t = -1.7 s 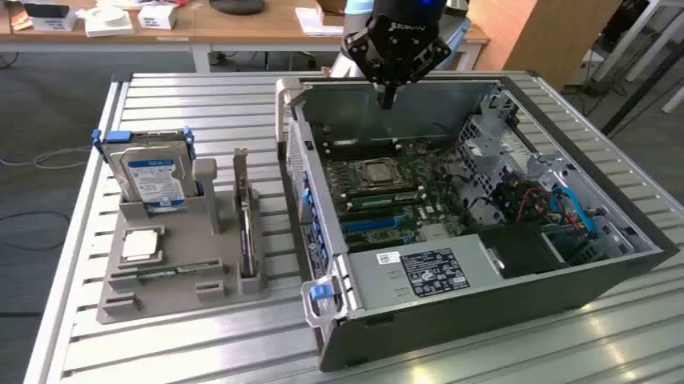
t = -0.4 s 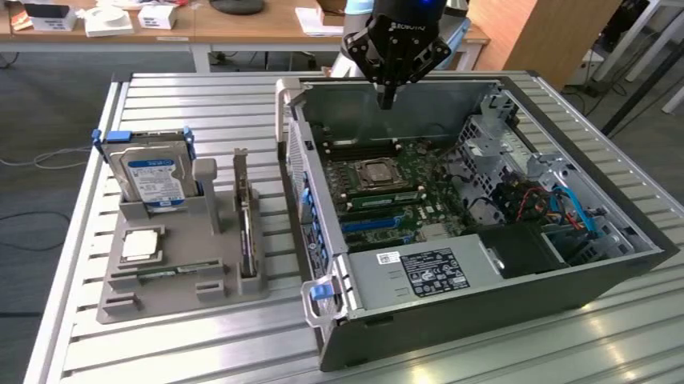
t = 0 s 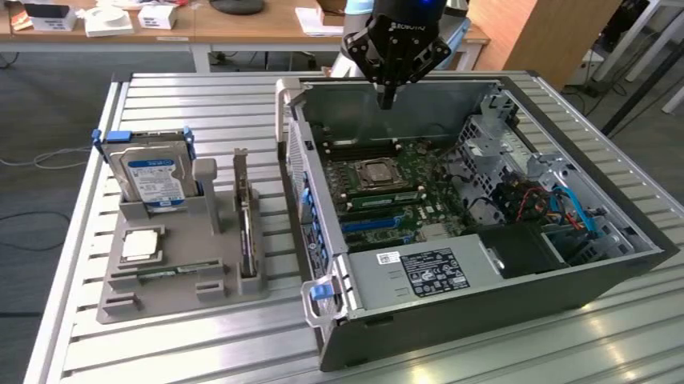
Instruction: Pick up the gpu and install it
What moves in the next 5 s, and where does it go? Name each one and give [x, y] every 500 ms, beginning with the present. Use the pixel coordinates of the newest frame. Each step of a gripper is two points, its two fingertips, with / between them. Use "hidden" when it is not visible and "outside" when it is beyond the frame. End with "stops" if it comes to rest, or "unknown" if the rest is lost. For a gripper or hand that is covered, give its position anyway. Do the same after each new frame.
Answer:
gripper: [383, 104]/[382, 104] [382, 104]/[381, 104] [375, 105]/[375, 105] [368, 105]/[367, 105] [360, 105]/[360, 105] [352, 106]/[351, 106] [341, 106]/[341, 106] [331, 107]/[330, 107] [320, 107]/[320, 107] [309, 108]/[309, 108] [297, 108]/[297, 108]

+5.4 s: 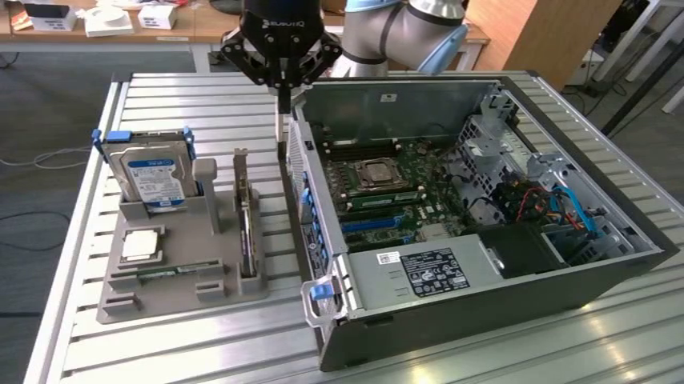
gripper: [286, 109]/[286, 109] [272, 110]/[271, 110] [258, 110]/[257, 110] [246, 111]/[245, 111] [244, 111]/[244, 111] [244, 112]/[244, 112] [244, 115]/[243, 115] [244, 117]/[243, 117] [244, 120]/[243, 120] stops

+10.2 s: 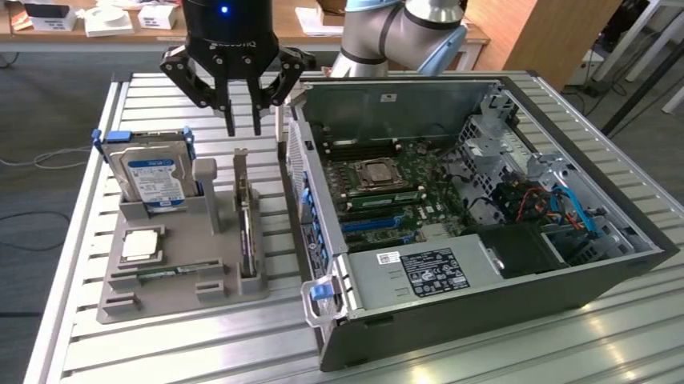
gripper: [256, 130]/[233, 131] [256, 130]/[233, 131] [259, 130]/[230, 131] [262, 131]/[227, 132] [262, 137]/[228, 138] [263, 142]/[229, 144] [263, 148]/[230, 150] [264, 153]/[231, 155] [264, 158]/[232, 160] [264, 161]/[232, 163] [264, 165]/[233, 167]

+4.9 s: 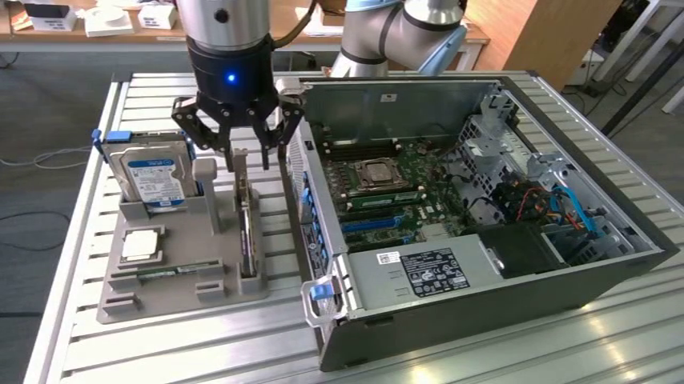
gripper: [264, 164]/[233, 166] [264, 169]/[233, 171] [264, 170]/[233, 172] [261, 174]/[230, 176] [259, 178]/[227, 180] [257, 182]/[225, 184] [256, 182]/[224, 185] [257, 185]/[225, 188] [257, 190]/[225, 192] [257, 194]/[226, 196] [258, 197]/[227, 200]

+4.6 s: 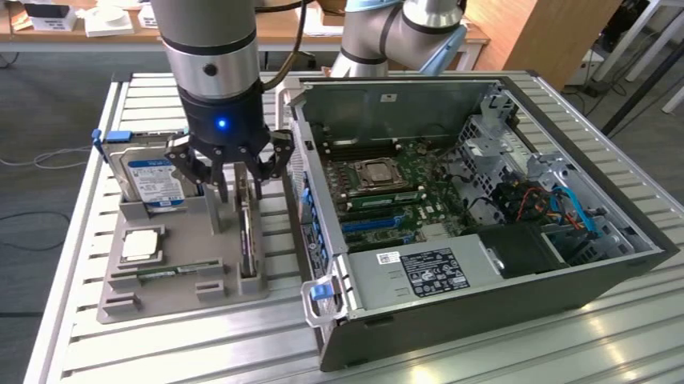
gripper: [257, 195]/[226, 197] [258, 198]/[227, 200] [258, 200]/[227, 202] [258, 202]/[227, 205] [258, 206]/[228, 208] [258, 210]/[229, 212] [258, 213]/[229, 215] [259, 216]/[230, 218] [259, 218]/[230, 221] stops

